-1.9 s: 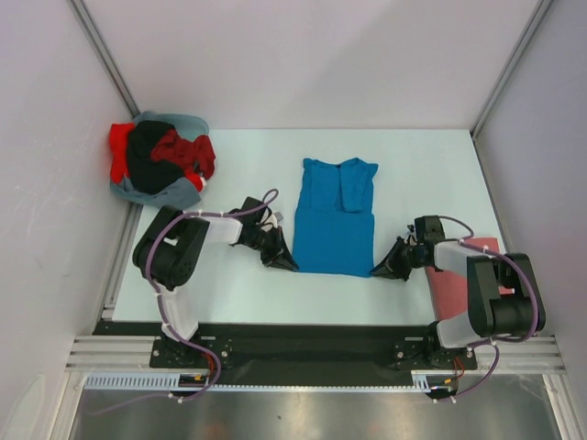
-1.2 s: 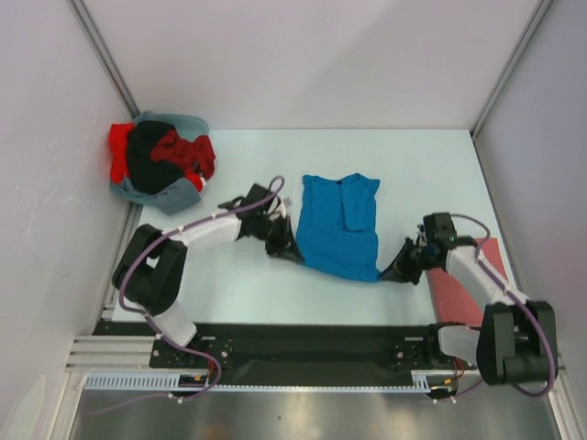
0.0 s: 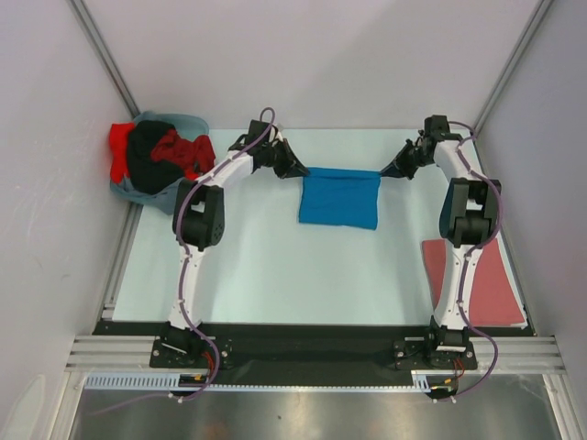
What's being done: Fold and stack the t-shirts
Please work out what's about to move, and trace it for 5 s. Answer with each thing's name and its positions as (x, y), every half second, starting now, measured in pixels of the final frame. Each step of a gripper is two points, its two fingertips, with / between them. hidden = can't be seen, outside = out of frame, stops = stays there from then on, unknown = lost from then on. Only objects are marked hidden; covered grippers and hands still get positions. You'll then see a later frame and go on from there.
robot's left gripper: (308, 173)/(308, 173) (308, 169)/(309, 169) (287, 167)/(294, 163) (329, 166)/(333, 163) (316, 166)/(318, 162) (307, 159)/(310, 155) (323, 201)/(326, 199) (314, 203)/(318, 201) (308, 223)/(314, 218) (337, 225)/(344, 213) (357, 232)/(363, 218)
robot's right gripper: (382, 175)/(382, 175) (380, 175)/(380, 175) (390, 160)/(397, 170) (359, 163)/(360, 165) (363, 161)/(365, 167) (370, 151)/(376, 163) (348, 214)/(348, 215) (360, 207)/(362, 211) (370, 209)/(379, 222) (383, 194)/(397, 208) (390, 197)/(405, 211)

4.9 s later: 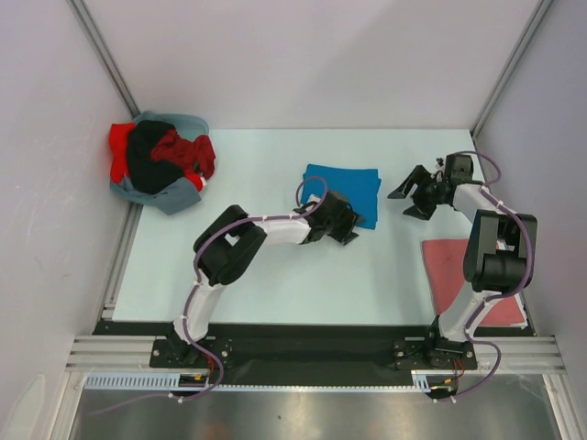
blue t-shirt: (339, 195) (339, 195) (338, 197) (338, 196) (338, 196) (336, 200) (341, 209) (372, 214) (418, 221) (445, 226) (464, 226)
robot's left gripper: (356, 234)/(363, 220) (360, 222)/(361, 219) (353, 224)/(353, 224) (346, 219)/(346, 219) (348, 217)/(348, 217) (348, 218)/(348, 218) (337, 241)/(347, 232) (266, 237)/(278, 238) (257, 241)/(268, 241) (260, 240)/(270, 240) (262, 239)/(271, 239)
robot's right gripper: (390, 197)/(404, 211) (390, 193)/(406, 209) (370, 186)/(385, 202) (360, 194)/(373, 211) (353, 197)/(361, 217) (357, 192)/(360, 202) (368, 201)/(368, 202) (408, 205)/(408, 205) (460, 210)/(460, 211) (483, 207)/(483, 207) (498, 207)/(498, 207)

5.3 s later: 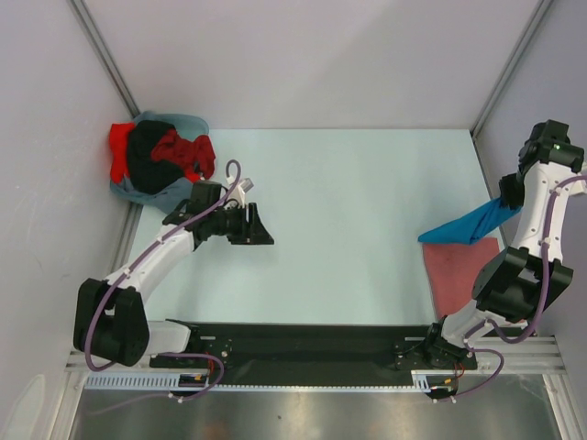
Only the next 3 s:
blue t-shirt: (471, 225) (472, 232) (467, 243) (463, 254) (464, 261) (467, 270) (470, 273)
robot's left gripper: (264, 241)/(273, 241) (266, 241)/(274, 241) (267, 242)/(275, 242) (267, 242)/(275, 242) (267, 241)/(275, 241) (265, 246)/(273, 245) (260, 268)/(267, 268)
robot's right gripper: (504, 206)/(504, 206) (511, 218)/(511, 218) (510, 236)/(510, 236) (505, 260)/(505, 260) (506, 273)/(509, 283) (478, 222)/(494, 240) (360, 231)/(375, 243)

